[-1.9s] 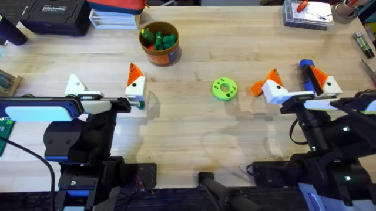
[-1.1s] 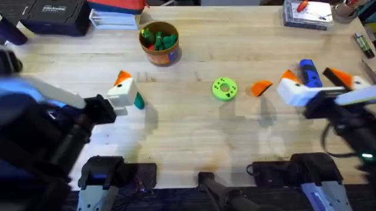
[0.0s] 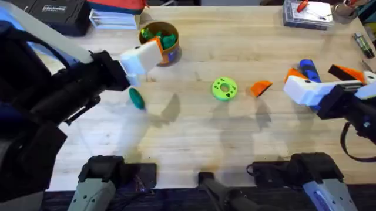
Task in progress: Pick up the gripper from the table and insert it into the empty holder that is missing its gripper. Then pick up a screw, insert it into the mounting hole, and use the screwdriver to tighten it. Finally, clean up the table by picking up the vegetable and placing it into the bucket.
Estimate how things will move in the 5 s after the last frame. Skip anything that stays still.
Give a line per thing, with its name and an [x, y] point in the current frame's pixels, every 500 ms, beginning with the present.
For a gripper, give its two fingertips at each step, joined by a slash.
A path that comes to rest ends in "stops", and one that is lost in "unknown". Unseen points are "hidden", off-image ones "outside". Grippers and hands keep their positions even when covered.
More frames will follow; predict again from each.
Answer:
orange gripper fingertip: [261, 88] [261, 88] [261, 88] [261, 88] [261, 88] [261, 88] [261, 88] [261, 88] [261, 88] [261, 88] [239, 83]
left gripper: [76, 44]/[157, 37] [140, 41]/[196, 76] [148, 73]/[197, 107] [146, 80]/[189, 115] [148, 85]/[187, 121] stops
right gripper: [292, 68]/[331, 66] [292, 68]/[331, 66] [292, 68]/[331, 66] [292, 68]/[331, 66] [292, 68]/[331, 66] [292, 68]/[331, 66] [292, 68]/[331, 66] [278, 72]/[306, 71] [261, 83]/[282, 78] [258, 89]/[269, 85] [240, 82]/[244, 82]

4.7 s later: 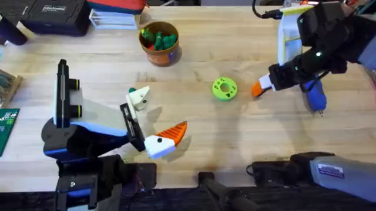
orange gripper fingertip: [261, 88] [225, 79] [191, 76] [163, 97] [154, 95] [150, 95] [149, 94] [144, 92] [141, 90] stops
left gripper: [149, 86]/[187, 121] [149, 86]/[187, 121] [149, 86]/[187, 121] [149, 86]/[187, 121] [146, 85]/[186, 118] [143, 83]/[183, 113] [141, 83]/[182, 110] [135, 81]/[178, 105] [132, 80]/[176, 102] stops
right gripper: [260, 89]/[266, 86] [226, 78]/[230, 80] [193, 73]/[196, 78] [166, 94]/[169, 98] [157, 92]/[160, 97] [152, 91]/[156, 96] [151, 91]/[154, 96] [145, 89]/[149, 94] [143, 88]/[146, 93] stops

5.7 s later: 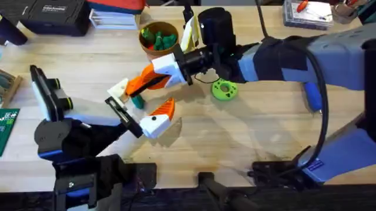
orange gripper fingertip: [136, 86] [134, 86] [137, 87] [142, 90] [142, 91] [139, 91] [138, 93] [139, 94] [140, 94] [146, 97] [155, 102]
left gripper: [127, 78]/[173, 97] [125, 78]/[171, 95] [128, 79]/[174, 98] [135, 82]/[178, 105] [137, 82]/[180, 107] [136, 81]/[180, 105] [136, 81]/[179, 104] [137, 82]/[180, 106] [139, 82]/[182, 108] [150, 88]/[184, 116] [167, 97]/[188, 128]
right gripper: [137, 83]/[140, 88] [135, 83]/[138, 88] [137, 84]/[141, 89] [143, 86]/[147, 91] [142, 87]/[145, 92] [136, 89]/[140, 94] [134, 92]/[138, 97] [135, 93]/[139, 97] [135, 93]/[141, 98] [146, 86]/[156, 91] [163, 73]/[180, 79]

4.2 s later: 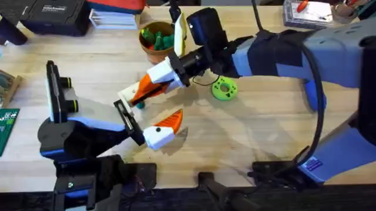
orange gripper fingertip: [141, 94] [150, 99] [158, 104] [162, 105] stops
small black screw: [228, 95] [228, 95] [228, 95] [228, 95] [228, 95] [228, 95] hidden hidden hidden [154, 91] [151, 97]
left gripper: [140, 82]/[182, 109] [157, 91]/[186, 121] [174, 101]/[190, 132] [180, 104]/[192, 137] stops
right gripper: [136, 94]/[142, 98] [153, 81]/[166, 86] [170, 68]/[190, 74] [195, 72]/[217, 73] [211, 87]/[232, 83] [221, 94]/[234, 90] [225, 96]/[230, 94] [211, 95]/[214, 93] [184, 92]/[187, 92] [158, 90]/[161, 90] [149, 96]/[152, 96]

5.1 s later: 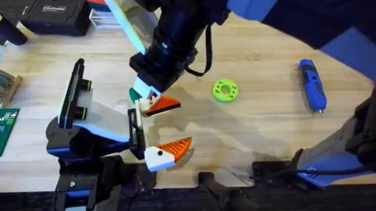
small black screw: [150, 98] [151, 101] [151, 103] hidden hidden hidden hidden [152, 103] [152, 102] [150, 105] [149, 110]
left gripper: [180, 104]/[192, 137] [181, 105]/[192, 138] [181, 105]/[192, 138] [182, 105]/[192, 138] [182, 105]/[192, 138] [182, 105]/[192, 138] [182, 107]/[192, 139] [182, 107]/[192, 139] [182, 107]/[192, 139] [181, 108]/[187, 121] [182, 109]/[183, 110]
right gripper: [149, 97]/[152, 97] [149, 99]/[152, 99] [150, 102]/[153, 102] [150, 102]/[154, 102] [151, 103]/[154, 103] [151, 103]/[154, 103] [150, 104]/[154, 103] [148, 111]/[177, 87] [170, 105]/[201, 83] [212, 117]/[242, 97] [242, 114]/[270, 91]

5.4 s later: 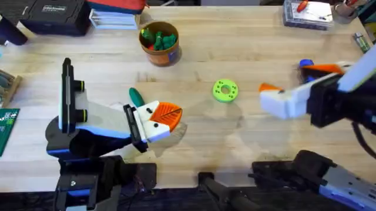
orange gripper fingertip: [165, 111] [168, 117] stops
small black screw: [149, 110] [152, 116] stops
blue electric screwdriver: [313, 86] [313, 86] [313, 86] [313, 86] [313, 86] [316, 84] [329, 75] [342, 65] [323, 54] [296, 42] [235, 35]
left gripper: [182, 108]/[182, 109] [184, 116]/[185, 117] [185, 119]/[186, 120] stops
right gripper: [260, 88]/[300, 69] [292, 71]/[317, 68] [299, 68]/[319, 67] [299, 74]/[319, 72] [297, 74]/[316, 71] [303, 73]/[318, 71] [318, 61]/[335, 60] [334, 49]/[352, 49] [320, 32]/[340, 29] [300, 15]/[321, 7] [234, 6]/[259, 1]

